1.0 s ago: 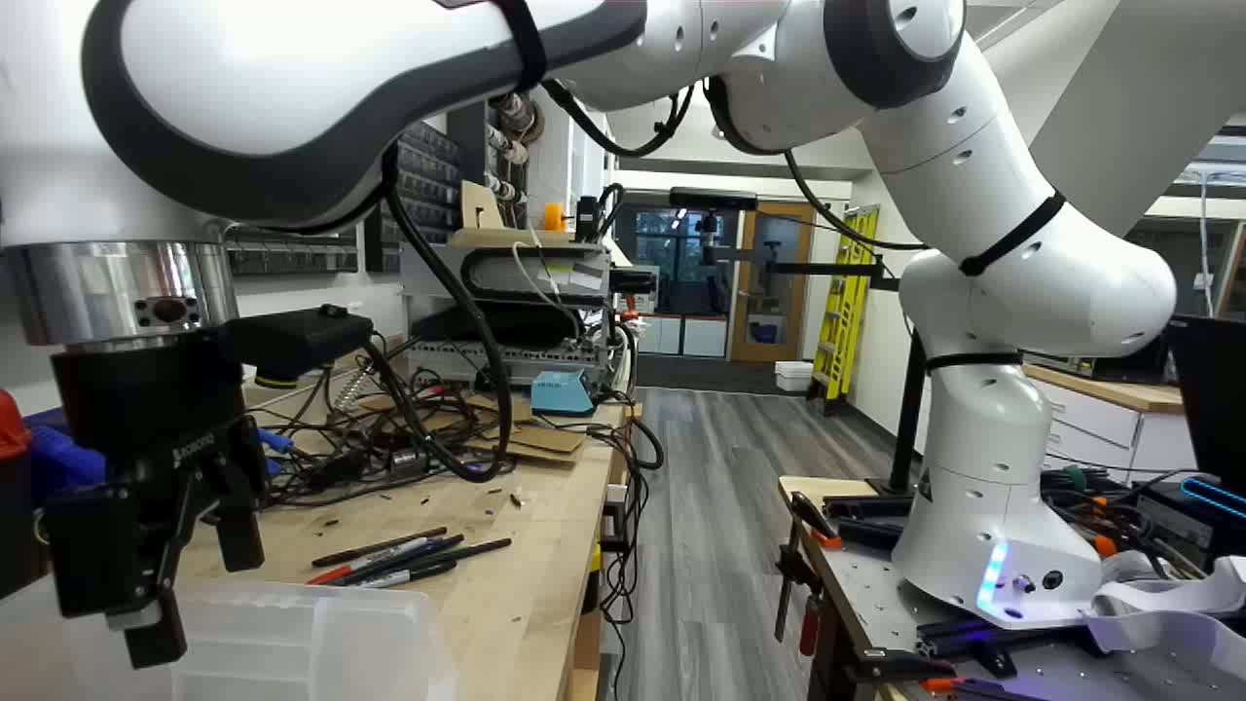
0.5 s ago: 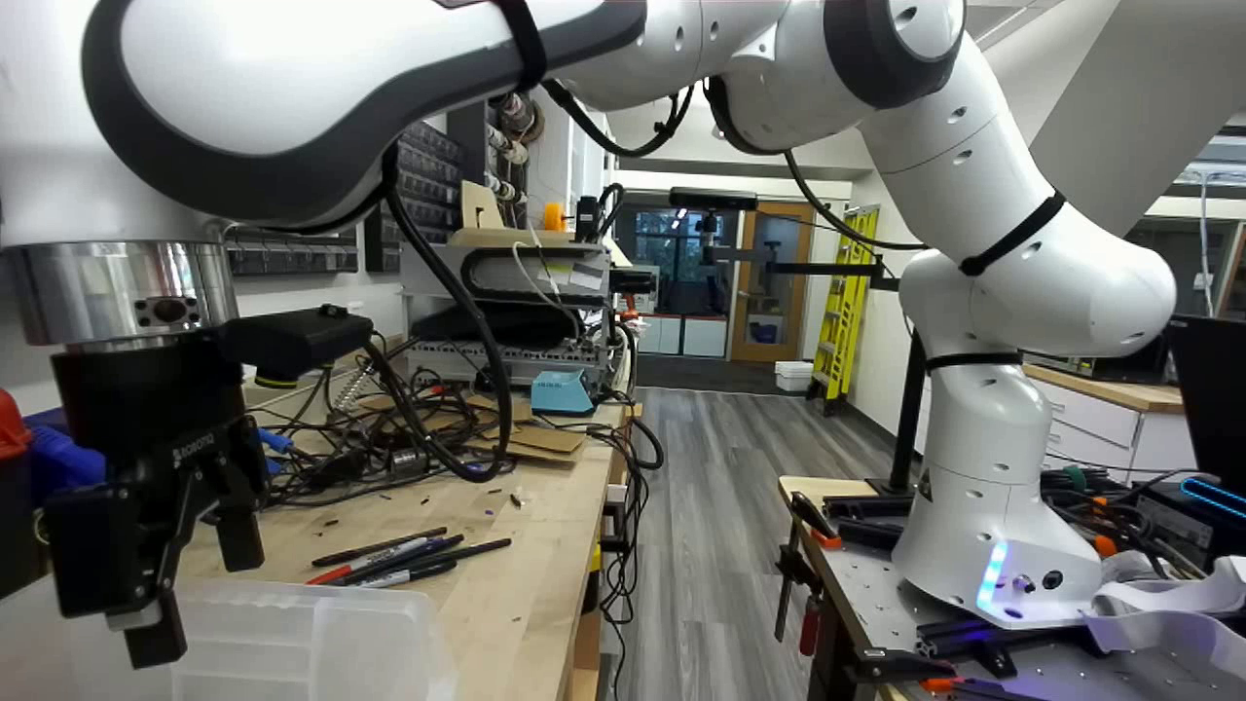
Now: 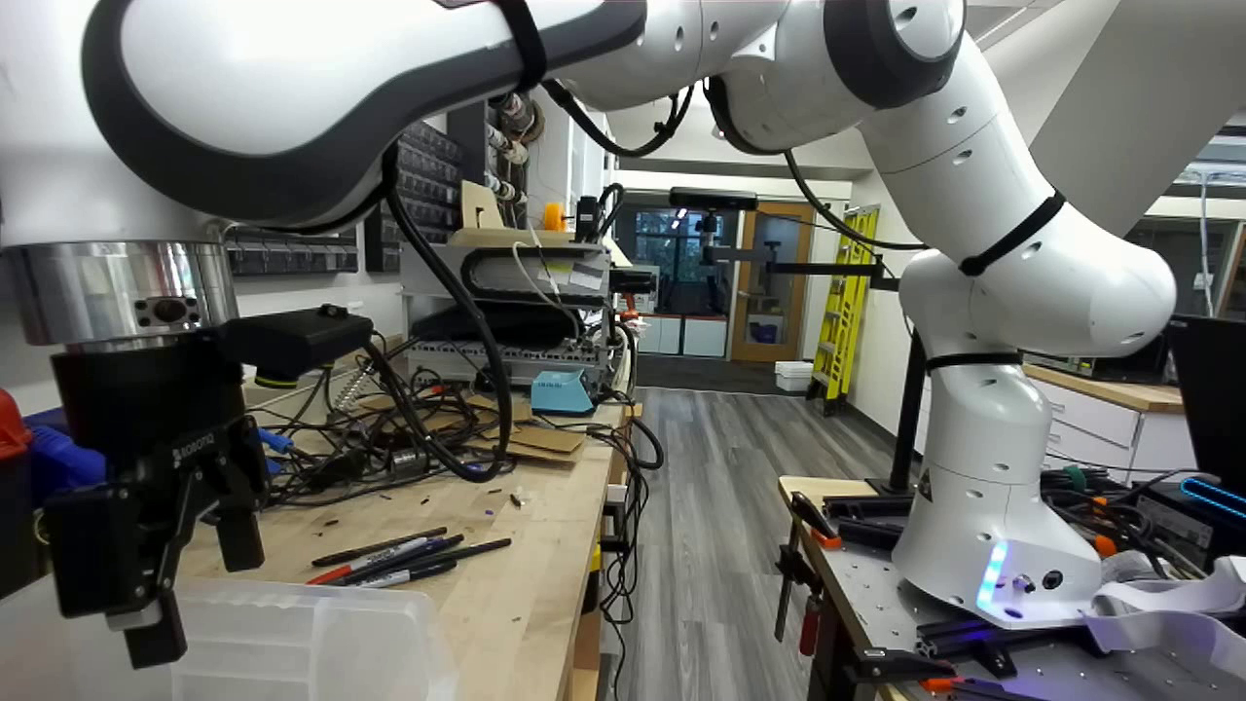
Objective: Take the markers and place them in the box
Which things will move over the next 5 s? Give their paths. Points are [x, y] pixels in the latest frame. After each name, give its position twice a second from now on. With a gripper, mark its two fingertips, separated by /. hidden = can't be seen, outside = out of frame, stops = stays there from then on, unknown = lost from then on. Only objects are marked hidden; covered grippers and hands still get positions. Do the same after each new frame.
red-capped marker: [370, 561] [370, 561] [370, 561] [370, 561] [370, 561] [370, 561] [370, 561] [371, 561] [375, 563] [363, 563] [341, 549]
purple-capped marker: [389, 563] [389, 563] [389, 563] [389, 563] [389, 563] [389, 563] [389, 563] [390, 563] [391, 563] [385, 564] [365, 554]
long black marker: [401, 559] [401, 559] [401, 559] [401, 559] [401, 559] [401, 559] [401, 559] [402, 559] [405, 557] [389, 552] [363, 544]
black-capped gray marker: [399, 578] [399, 578] [399, 578] [399, 578] [399, 578] [399, 578] [399, 578] [399, 577] [396, 573] [383, 571] [363, 560]
gripper: [240, 569]/[162, 655] [241, 558]/[164, 641] [264, 504]/[201, 570] [323, 477]/[279, 530] [377, 480]/[367, 524] [390, 486]/[404, 523] [391, 501]/[419, 534] [386, 535]/[420, 567] [387, 555]/[407, 575] [387, 562]/[396, 571] [373, 558]/[380, 569]

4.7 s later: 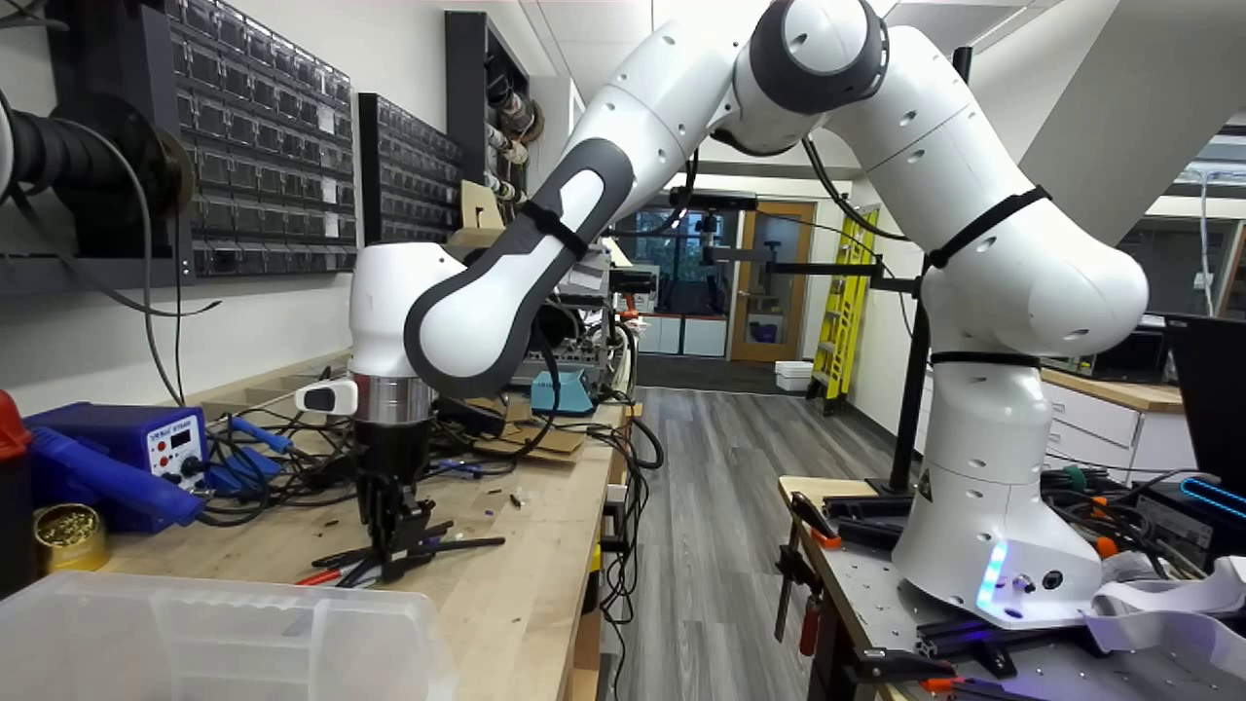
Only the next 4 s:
red-capped marker: [358, 563] [325, 537] [323, 514] [323, 491] [317, 468] [271, 442] [226, 417] [187, 486] [161, 557]
purple-capped marker: [382, 565] [351, 545] [347, 521] [346, 496] [339, 472] [297, 447] [255, 423] [211, 492] [181, 566]
long black marker: [384, 551] [345, 538] [333, 520] [323, 501] [308, 481] [263, 453] [218, 425] [169, 497] [130, 579]
black-capped gray marker: [378, 571] [350, 550] [347, 526] [346, 502] [339, 478] [294, 456] [249, 434] [200, 503] [168, 576]
slim black pen: [380, 543] [374, 518] [376, 526] [378, 538] stops
black pen: [436, 547] [445, 576] [452, 583] [459, 588] stops
gripper: [383, 565]/[392, 574] [366, 538]/[372, 549] [378, 526]/[382, 536] [378, 509]/[380, 519] [366, 465]/[364, 475] [330, 428]/[323, 437] [279, 433]/[262, 444] [238, 501]/[211, 519] [211, 570]/[181, 595]

